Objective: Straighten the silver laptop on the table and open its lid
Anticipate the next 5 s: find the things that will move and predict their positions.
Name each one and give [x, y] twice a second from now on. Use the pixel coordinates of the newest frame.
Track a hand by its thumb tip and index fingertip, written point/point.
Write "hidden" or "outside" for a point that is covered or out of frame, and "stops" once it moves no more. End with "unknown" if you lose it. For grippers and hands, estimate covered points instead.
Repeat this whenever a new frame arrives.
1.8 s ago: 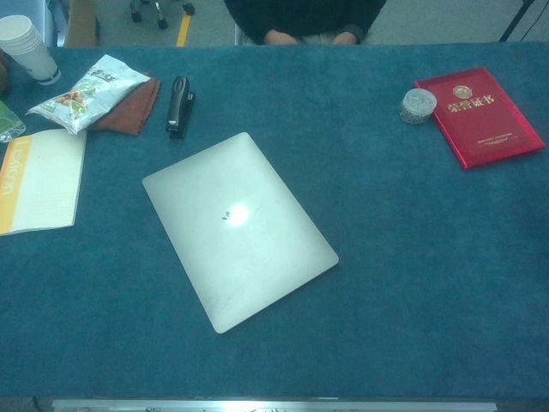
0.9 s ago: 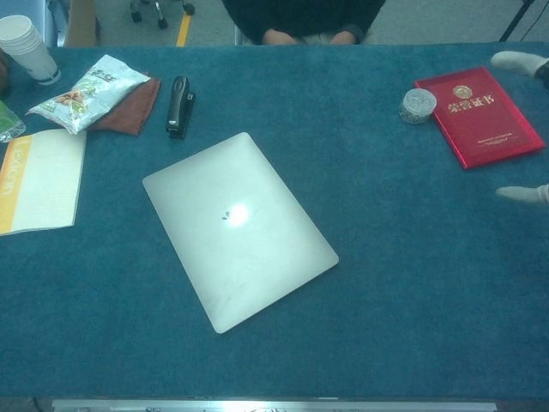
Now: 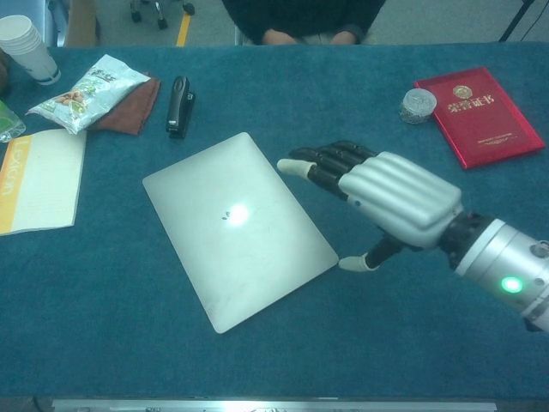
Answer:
silver laptop: [239, 227] [239, 227] [239, 227] [239, 226] [239, 223] [242, 209] [244, 196] [244, 191] [244, 191] [244, 191] [233, 185]
right robot hand: [341, 264]/[280, 165] [323, 277]/[263, 194] [322, 278]/[266, 199] [322, 278]/[269, 202] [327, 266]/[280, 193] [337, 231]/[300, 159] [341, 199]/[309, 128] [343, 189]/[312, 118] [351, 193]/[321, 123] [345, 194]/[313, 125] [332, 177]/[303, 112]

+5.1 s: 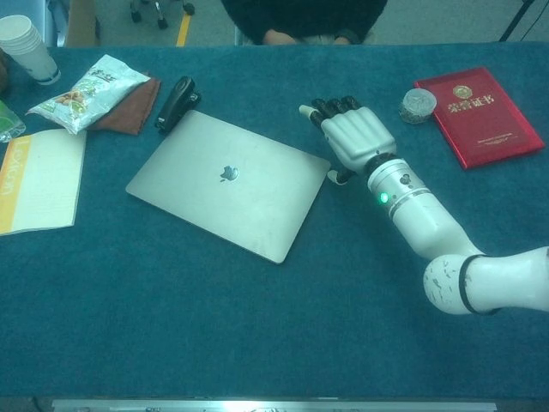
left robot hand: outside outside outside outside [47, 180]/[74, 163] [94, 168]/[103, 164] [118, 165]/[120, 166] [118, 168]/[120, 169] [120, 174]/[122, 175] [120, 180]/[123, 181] [121, 189]/[123, 190]
right robot hand: [329, 173]/[301, 108] [322, 174]/[298, 106] [336, 142]/[315, 63] [397, 92]/[390, 0] [440, 78]/[450, 0] [459, 76]/[472, 0] [472, 73]/[487, 0] [481, 67]/[496, 0] [485, 64]/[500, 0] [491, 60]/[506, 0] [492, 58]/[508, 0]

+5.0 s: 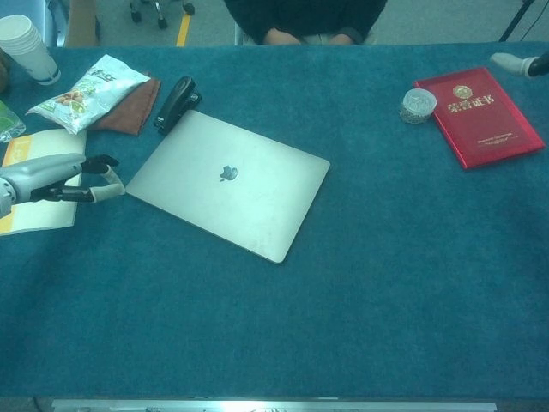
left robot hand: [121, 189]/[123, 190] [125, 179]/[128, 180] [132, 182]/[134, 183] [136, 186]/[138, 186] [133, 177]/[135, 176] [133, 181]/[135, 180] [136, 191]/[138, 190] [144, 199]/[148, 195] [180, 192]/[196, 165] [214, 182]/[234, 142] [239, 167]/[256, 131]
right robot hand: [492, 58]/[508, 0] [495, 58]/[510, 0] [499, 56]/[514, 0] [506, 53]/[520, 0] [507, 56]/[521, 0] [507, 55]/[522, 0] [514, 50]/[528, 0] [513, 48]/[527, 0] [496, 50]/[510, 0] [470, 56]/[483, 0] [436, 65]/[446, 0]

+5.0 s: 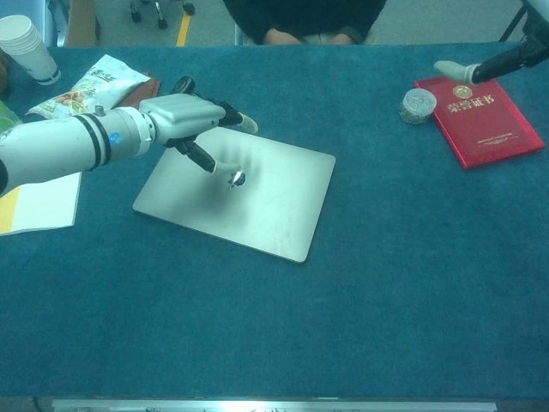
silver laptop: [238, 187] [238, 187] [238, 187] [238, 187] [238, 187] [234, 193] [227, 201] [226, 203] [226, 203] [224, 204] [223, 206]
left robot hand: [239, 167]/[256, 131] [239, 155]/[248, 129] [239, 153]/[242, 128] [238, 153]/[238, 132] [244, 155]/[242, 134] [241, 154]/[239, 134] [233, 154]/[231, 134] [228, 148]/[227, 129] [220, 154]/[220, 135] [210, 153]/[209, 136] [202, 154]/[201, 137]
right robot hand: [436, 65]/[446, 0] [427, 65]/[436, 0] [433, 61]/[442, 0] [437, 59]/[447, 0] [444, 57]/[454, 0] [447, 54]/[458, 0] [447, 51]/[457, 0] [449, 49]/[460, 0] [449, 49]/[460, 0] [443, 52]/[454, 0] [443, 51]/[453, 0]

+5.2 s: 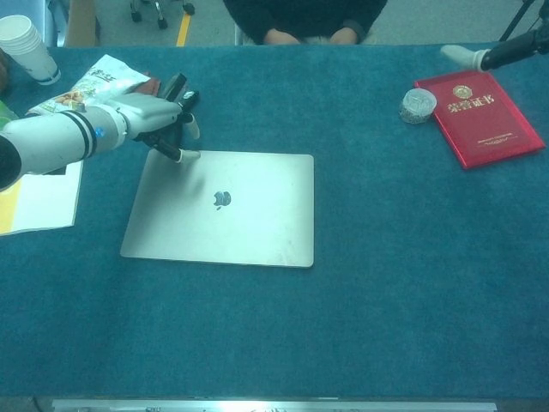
left robot hand: [198, 154]/[197, 137] [201, 141]/[201, 122] [166, 104]/[173, 75] [80, 90]/[102, 34] outside outside outside outside outside outside outside
right robot hand: [443, 50]/[453, 0] [446, 51]/[456, 0] [434, 70]/[437, 0] [384, 113]/[367, 7] [327, 162]/[295, 47] [282, 216]/[238, 113] [251, 262]/[204, 177] [231, 274]/[186, 201] [216, 268]/[173, 200] [211, 264]/[170, 200] [208, 259]/[170, 201]

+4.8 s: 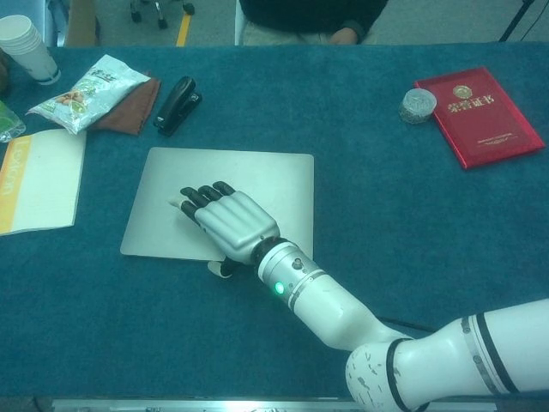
silver laptop: [222, 205] [222, 197] [220, 184] [219, 174] [219, 170] stops
black stapler: [178, 106] [178, 106] [180, 101] [183, 95] stops
left robot hand: outside outside outside outside outside [6, 233]/[41, 186] [39, 246]/[88, 197] [68, 255]/[121, 207] [94, 258]/[143, 214] [101, 262]/[148, 220] [105, 263]/[148, 222]
right robot hand: [209, 264]/[170, 201] [207, 250]/[170, 200] [202, 221]/[161, 171] [199, 197]/[158, 147] [201, 180]/[160, 129] [204, 169]/[163, 118] [206, 165]/[166, 113] [207, 162]/[167, 110] [207, 163]/[166, 111] [206, 165]/[166, 113] [213, 167]/[173, 112]

